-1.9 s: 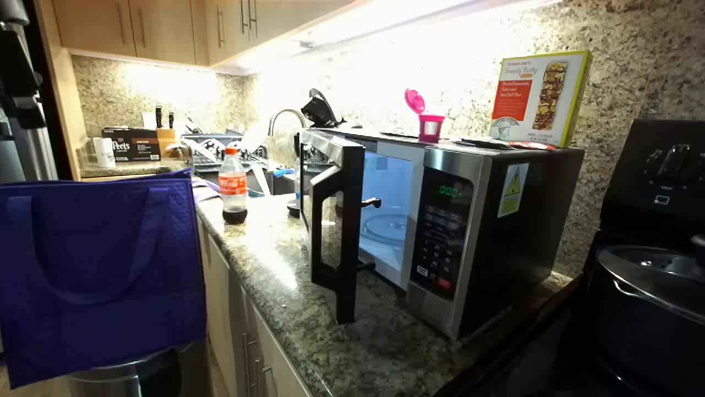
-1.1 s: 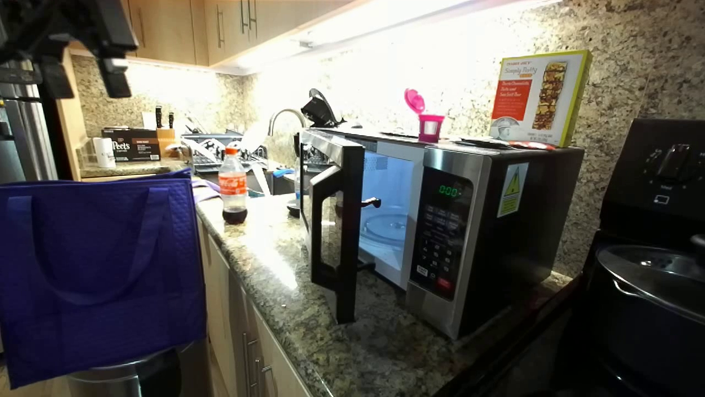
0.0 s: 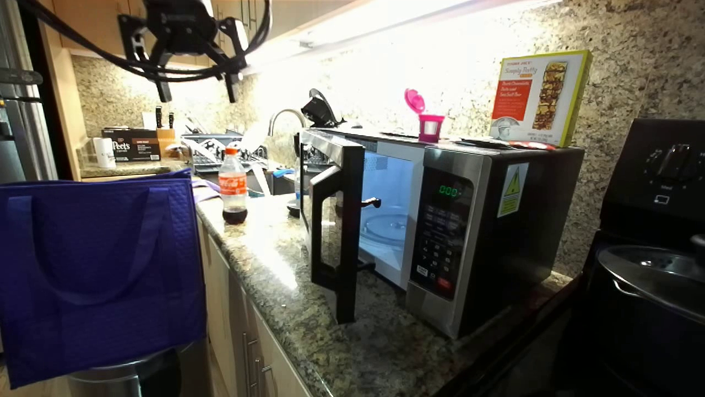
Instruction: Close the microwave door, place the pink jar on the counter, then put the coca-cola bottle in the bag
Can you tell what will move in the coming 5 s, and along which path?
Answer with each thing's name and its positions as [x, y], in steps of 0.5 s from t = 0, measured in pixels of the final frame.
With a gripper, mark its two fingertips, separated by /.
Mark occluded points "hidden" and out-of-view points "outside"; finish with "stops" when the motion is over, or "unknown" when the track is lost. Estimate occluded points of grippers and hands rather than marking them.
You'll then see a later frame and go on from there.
microwave door: [327, 214] [327, 214] [327, 214] [332, 214] [350, 213] [354, 211] stops
gripper: [229, 102]/[168, 102] [275, 137]/[219, 133] [279, 165]/[226, 152] [300, 174]/[255, 160] [337, 161]/[295, 152] [364, 148]/[322, 146] [393, 145]/[352, 148] [349, 108]/[304, 112] [325, 55]/[275, 63] [320, 66]/[271, 71] [352, 57]/[294, 57]

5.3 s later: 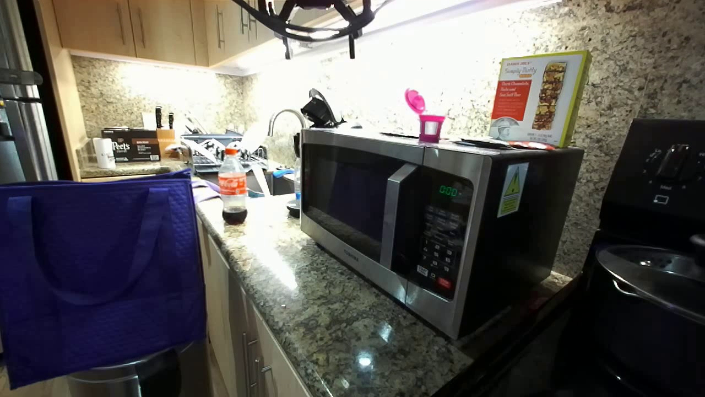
small pink jar with lid: [426, 119] [426, 119] [426, 119] [426, 119] [426, 119] [427, 120] [428, 121] [425, 120] [418, 105] [366, 87] [350, 88]
gripper: [351, 59]/[293, 59] [363, 57]/[305, 59] [391, 76]/[335, 76] [425, 87]/[374, 92] [431, 103]/[385, 109] [439, 118]/[392, 124] [432, 131]/[403, 135] [419, 133]/[413, 134] [412, 117]/[408, 118] [360, 98]/[356, 98] [340, 94]/[336, 94]

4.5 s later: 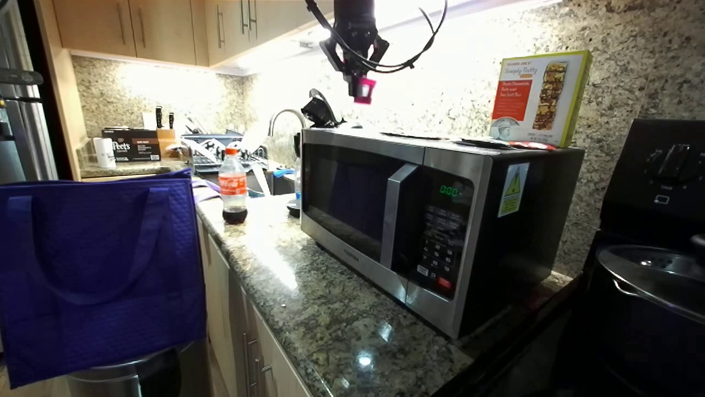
small pink jar with lid: [362, 86] [349, 88] [333, 93] [299, 116] [272, 134] [271, 139] [258, 162] [249, 180] [256, 190] [264, 201] [269, 208]
gripper: [356, 97]/[352, 97] [341, 94]/[337, 94] [328, 104]/[325, 104] [290, 125]/[287, 125] [269, 142]/[266, 143] [271, 144]/[268, 144] [248, 168]/[246, 168] [249, 190]/[247, 190] [266, 209]/[264, 210] [271, 216]/[268, 217] [269, 209]/[257, 212]

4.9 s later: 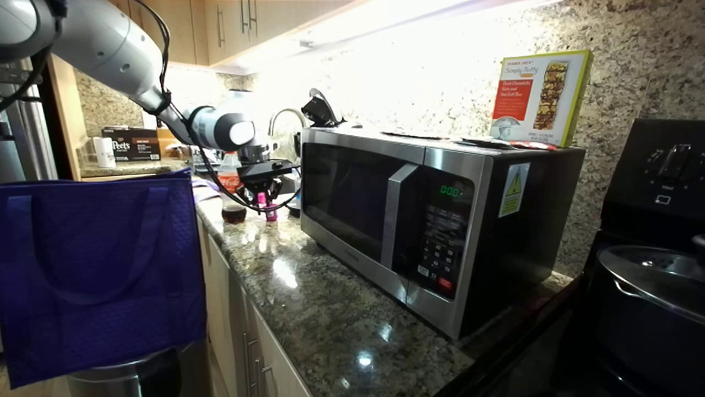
gripper: [268, 213]/[260, 215] [275, 200]/[252, 204] [270, 182]/[240, 187] [249, 162]/[217, 165] [244, 161]/[211, 165] [240, 157]/[208, 163] [240, 144]/[209, 152] [246, 138]/[218, 147] [250, 147]/[227, 155] [244, 155]/[232, 158] [248, 156]/[225, 158]

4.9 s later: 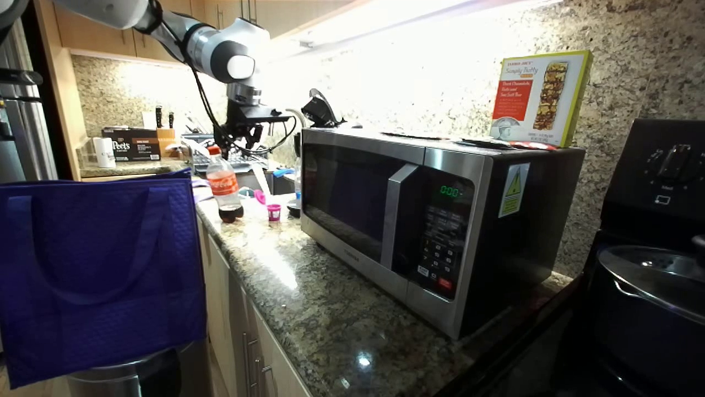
gripper: [246, 156]/[226, 159] [256, 151]/[226, 151] [254, 160]/[221, 156] [240, 167]/[206, 161] [235, 162]/[202, 156] [233, 161]/[209, 157] [227, 162]/[217, 161] [235, 163]/[210, 160] [239, 163]/[206, 158] [241, 163]/[208, 158] [227, 163]/[193, 154]

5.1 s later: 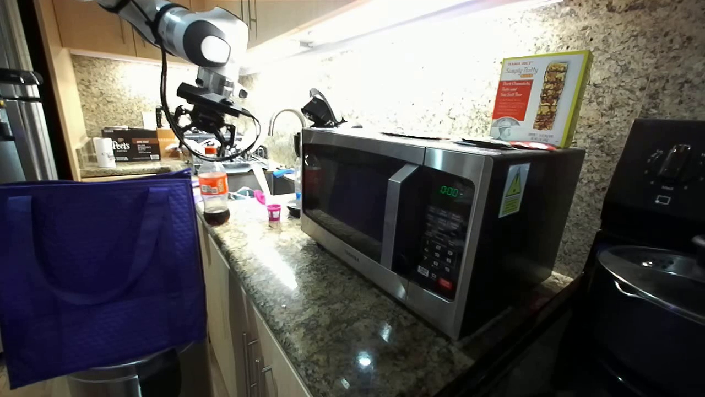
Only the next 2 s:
gripper: [217, 158]/[183, 148] [190, 136]/[156, 124] [222, 171]/[187, 163] [247, 199]/[217, 194] [249, 194]/[220, 188]

